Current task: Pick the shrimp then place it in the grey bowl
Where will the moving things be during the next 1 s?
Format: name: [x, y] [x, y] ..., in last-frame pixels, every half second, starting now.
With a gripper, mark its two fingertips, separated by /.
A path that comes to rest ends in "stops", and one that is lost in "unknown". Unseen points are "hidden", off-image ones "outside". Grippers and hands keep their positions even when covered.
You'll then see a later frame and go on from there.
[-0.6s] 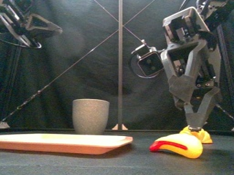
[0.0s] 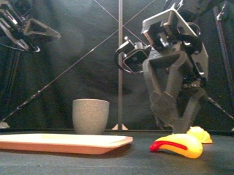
yellow and red toy shrimp: [177, 145] [171, 139] [158, 104]
right gripper: [163, 129]/[180, 137] [163, 141]/[181, 136] [156, 105]/[166, 103]

